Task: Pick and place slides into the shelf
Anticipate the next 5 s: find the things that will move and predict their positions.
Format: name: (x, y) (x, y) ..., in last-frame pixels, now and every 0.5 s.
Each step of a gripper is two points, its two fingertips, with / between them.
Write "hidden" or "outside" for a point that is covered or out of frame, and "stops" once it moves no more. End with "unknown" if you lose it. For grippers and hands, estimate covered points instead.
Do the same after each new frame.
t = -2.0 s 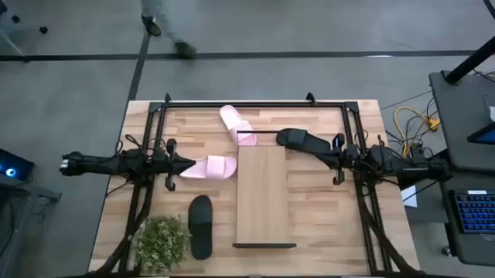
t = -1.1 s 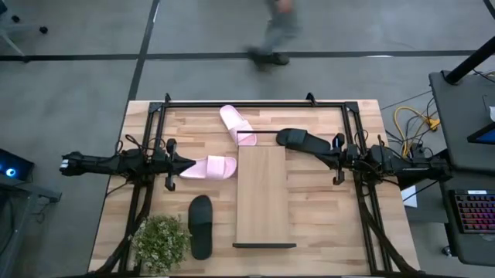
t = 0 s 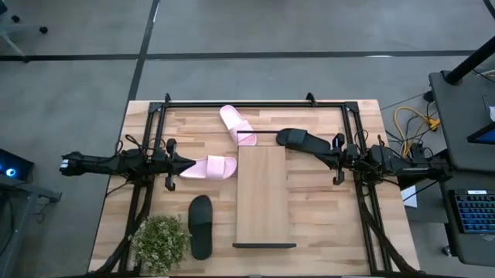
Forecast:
robot's left gripper: (196, 164)/(196, 164) (196, 164)/(196, 164) (196, 164)/(196, 164) (196, 164)/(196, 164) (196, 164)/(196, 164) (195, 162)/(195, 162) (195, 161)/(195, 161) (195, 160)/(195, 160) (196, 154)/(196, 154) (202, 153)/(202, 153) (200, 133)/(200, 133)
robot's right gripper: (314, 155)/(314, 155) (314, 155)/(314, 155) (314, 155)/(314, 155) (314, 154)/(314, 154) (316, 152)/(316, 152) (319, 150)/(319, 150) (320, 149)/(320, 149) (320, 148)/(320, 148) (323, 141)/(323, 141) (325, 131)/(325, 131) (321, 128)/(321, 128)

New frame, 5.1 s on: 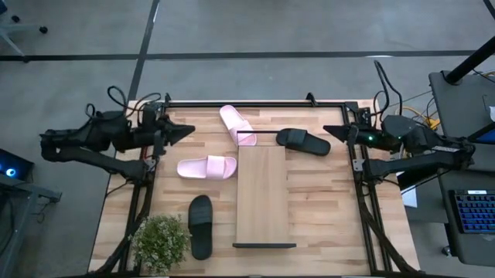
robot's left gripper: (204, 131)/(204, 131) (214, 134)/(214, 134) (213, 131)/(213, 131) stops
robot's right gripper: (322, 128)/(323, 128) (322, 129)/(326, 129) (311, 134)/(315, 135) (309, 131)/(314, 133) (305, 139)/(309, 142) (303, 140)/(307, 143) (297, 139)/(302, 141) (294, 140)/(300, 142) (294, 141)/(297, 142) (297, 140)/(297, 140) (298, 135)/(298, 135)

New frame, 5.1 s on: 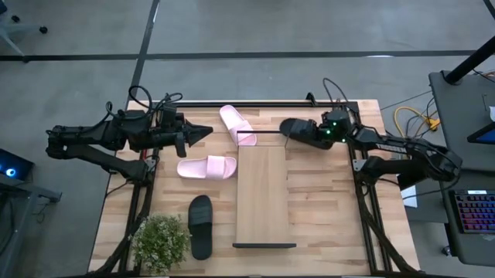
black slide sandal: (306, 134) (313, 112) (314, 97) (298, 108) (284, 124) (270, 136) (265, 147) (265, 151) (265, 153) (262, 155) (261, 154)
robot's right gripper: (300, 132)/(300, 132) (308, 113)/(308, 113) (310, 101)/(310, 101) (295, 112)/(295, 112) (284, 130)/(284, 130) (266, 141)/(266, 141) (260, 149)/(260, 149) (261, 155)/(261, 155) (261, 154)/(261, 154) (255, 159)/(255, 159) (255, 155)/(255, 155)

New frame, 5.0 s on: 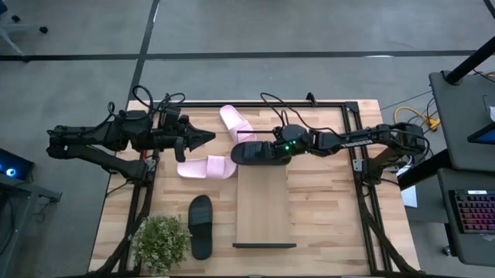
robot's right gripper: (255, 155)/(255, 155) (255, 157)/(255, 157) (255, 156)/(255, 156) (254, 157)/(254, 157) (253, 158)/(253, 158) (253, 158)/(253, 158) (252, 157)/(255, 158) (252, 157)/(256, 157) (254, 157)/(258, 157) (259, 155)/(263, 156) (267, 152)/(271, 152)

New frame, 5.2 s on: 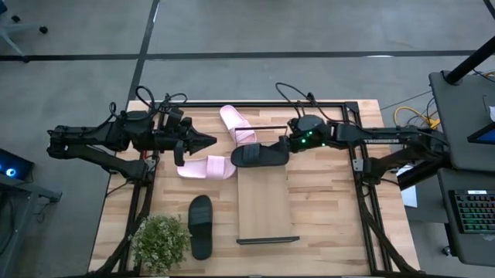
robot's left gripper: (216, 140)/(216, 140) (212, 143)/(212, 143) (197, 144)/(197, 144) (195, 167)/(195, 167) (191, 188)/(191, 188) (192, 200)/(192, 205) (191, 205)/(191, 210) (197, 207)/(196, 212) stops
robot's right gripper: (269, 148)/(273, 148) (268, 156)/(271, 156) (260, 158)/(262, 157) (262, 149)/(264, 146) stops

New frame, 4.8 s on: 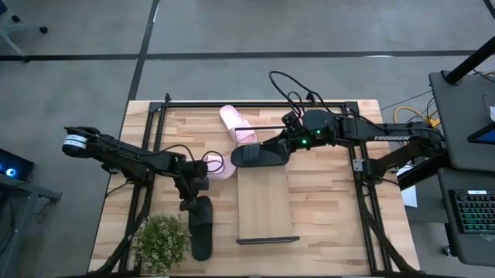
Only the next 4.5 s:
robot's left gripper: (198, 210)/(198, 215) (199, 205)/(199, 210) (199, 205)/(199, 211) (201, 208)/(201, 213) (201, 209)/(201, 214) (202, 207)/(203, 212) (201, 210)/(201, 215) (205, 213)/(205, 217) stops

